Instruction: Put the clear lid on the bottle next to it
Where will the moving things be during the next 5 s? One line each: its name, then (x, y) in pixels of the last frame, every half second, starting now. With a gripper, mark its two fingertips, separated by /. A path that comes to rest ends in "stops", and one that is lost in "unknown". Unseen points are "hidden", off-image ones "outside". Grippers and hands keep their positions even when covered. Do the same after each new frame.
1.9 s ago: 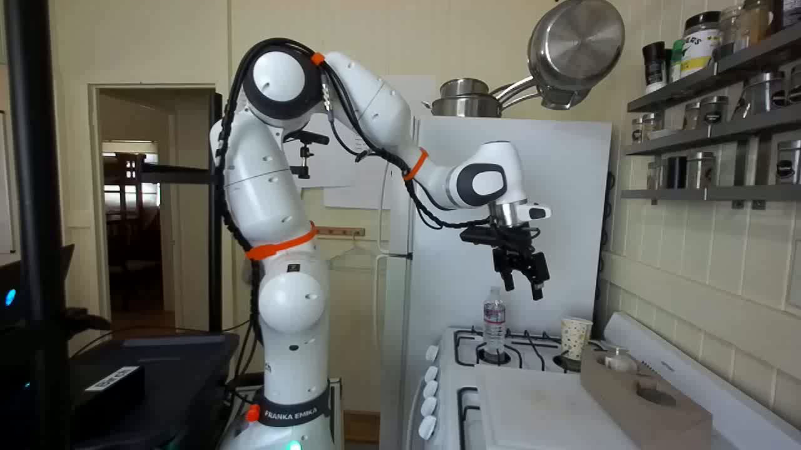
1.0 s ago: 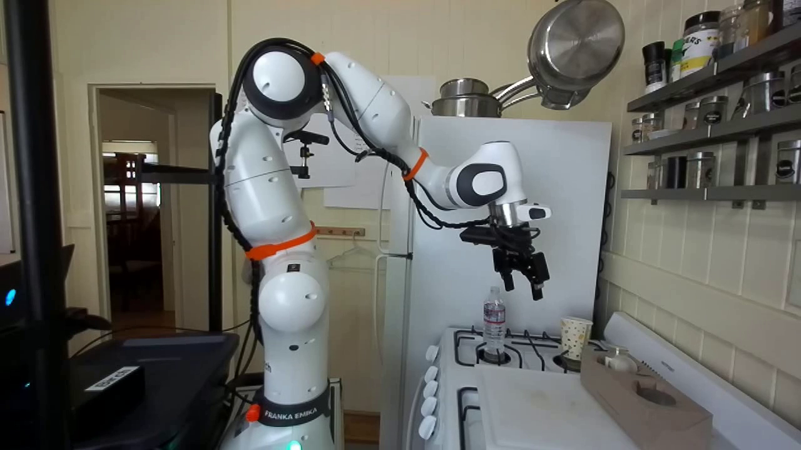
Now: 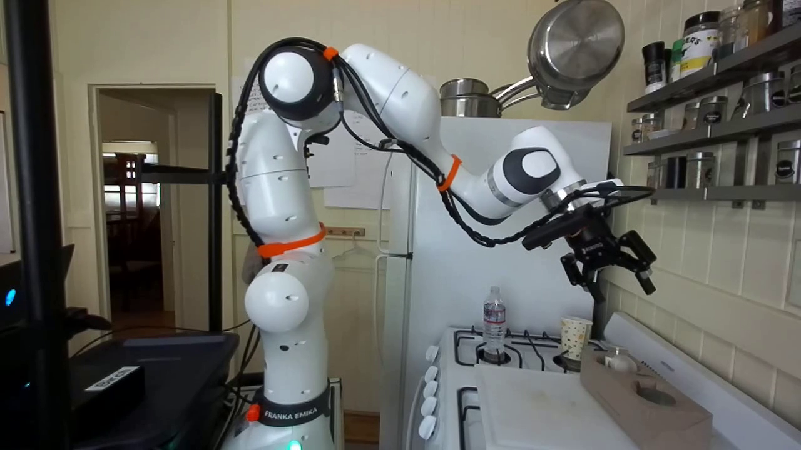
gripper: (650, 293)/(604, 303) (662, 291)/(612, 306) (645, 310)/(598, 323) (607, 308)/(563, 314) (620, 312)/(576, 324) (617, 314)/(573, 323) (628, 330)/(581, 333) (636, 342)/(589, 342) (649, 355)/(602, 354) (645, 360)/(608, 358) (642, 368)/(607, 366)

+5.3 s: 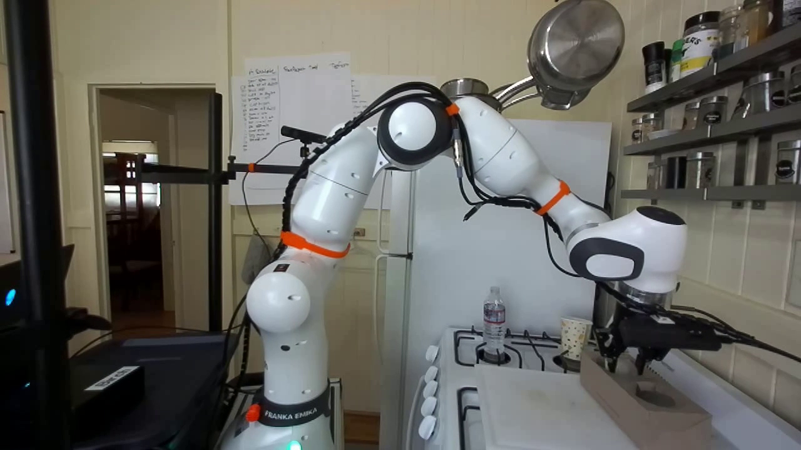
clear lid: (626, 370) (634, 357) (648, 334) (660, 320) (649, 303) (630, 306) (606, 303) (605, 315) (612, 323) (618, 334) (624, 341)
gripper: (636, 373)/(612, 371) (647, 359)/(623, 359) (654, 335)/(630, 341) (675, 312)/(655, 324) (653, 298)/(637, 310) (648, 301)/(631, 313) (610, 298)/(598, 307) (614, 313)/(604, 322) (620, 319)/(610, 329) (626, 330)/(615, 339) (630, 338)/(618, 346)

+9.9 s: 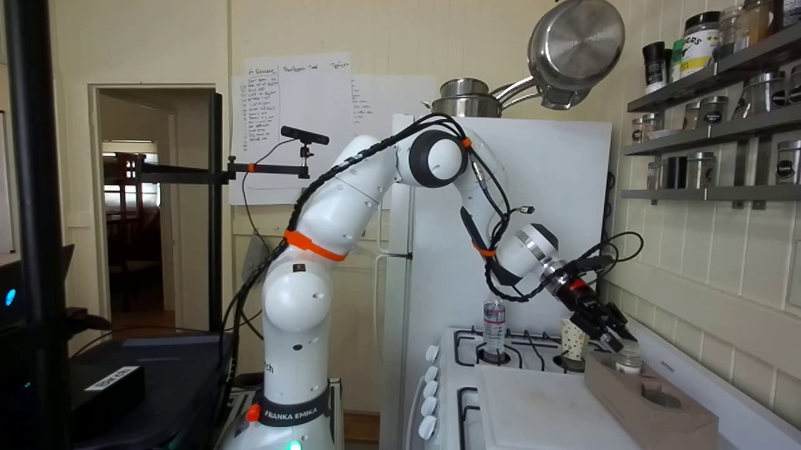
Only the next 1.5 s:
gripper: (635, 343)/(623, 348) (629, 345)/(605, 353) (624, 320)/(596, 334) (619, 305)/(588, 324)

